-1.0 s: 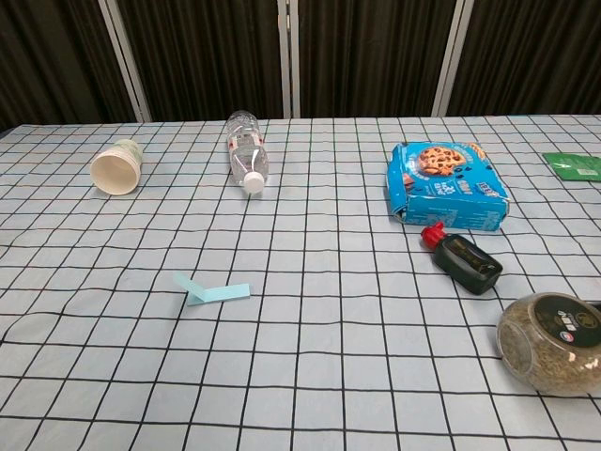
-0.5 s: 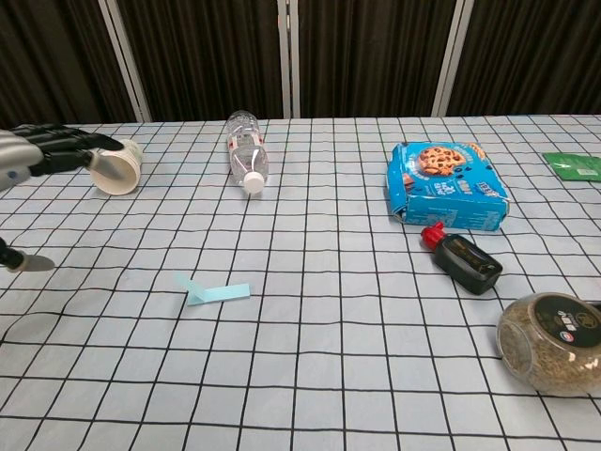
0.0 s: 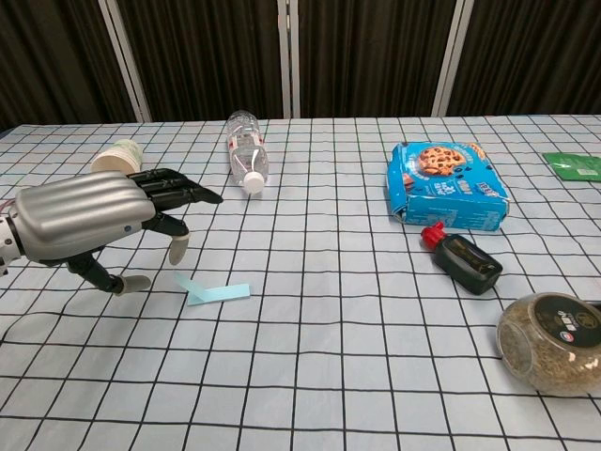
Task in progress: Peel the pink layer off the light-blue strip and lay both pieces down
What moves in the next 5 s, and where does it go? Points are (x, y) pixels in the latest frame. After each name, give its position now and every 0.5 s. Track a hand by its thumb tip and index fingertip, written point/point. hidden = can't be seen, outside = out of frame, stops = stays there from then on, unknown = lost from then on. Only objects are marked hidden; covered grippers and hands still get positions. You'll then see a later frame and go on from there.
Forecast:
light-blue paper strip: (211, 290) (211, 290) (212, 291) (221, 276) (265, 197) (353, 71) (381, 68) (375, 89) (382, 91) (395, 81) (395, 82)
pink paper strip: (218, 295) (218, 295) (218, 295) (226, 281) (259, 209) (346, 92) (375, 87) (370, 106) (378, 110) (393, 102) (392, 103)
left robot hand: (149, 282)/(174, 263) (168, 285)/(183, 276) (175, 283)/(182, 279) (194, 256)/(197, 255) (252, 158)/(256, 153) (346, 29)/(349, 23) (374, 28)/(377, 21) (368, 50)/(370, 43) (374, 56)/(375, 49) (387, 49)/(388, 42) (387, 51)/(388, 43)
right robot hand: outside outside outside outside outside (485, 160)/(454, 95) (425, 144)/(419, 101) (407, 133)/(410, 101) (391, 131)/(400, 106) (390, 131)/(400, 105) (393, 130)/(403, 114)

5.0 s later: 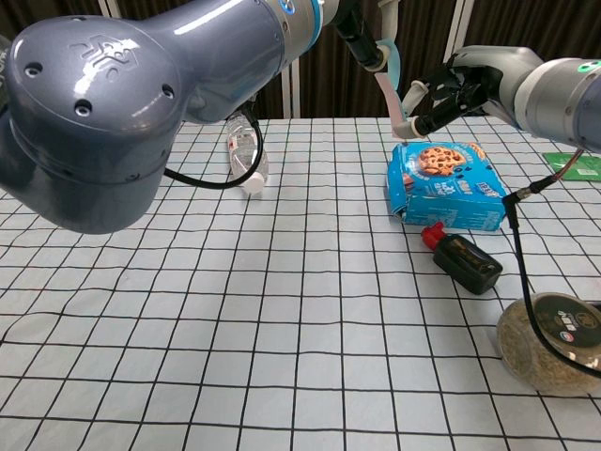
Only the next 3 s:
light-blue paper strip: (395, 82) (398, 80) (402, 58) (362, 40) (239, 84) (144, 236) (144, 236)
pink paper strip: (392, 103) (391, 104) (400, 121) (427, 159) (455, 189) (376, 263) (376, 263)
left robot hand: (387, 51)/(388, 43) (393, 50)/(394, 43) (392, 35)/(393, 28) (347, 26)/(349, 19) (223, 73)/(224, 67) (95, 161)/(115, 44) outside
right robot hand: (393, 130)/(403, 114) (397, 124)/(406, 113) (406, 141)/(414, 130) (434, 170)/(437, 154) (465, 185)/(459, 155) (542, 186)/(514, 91) outside

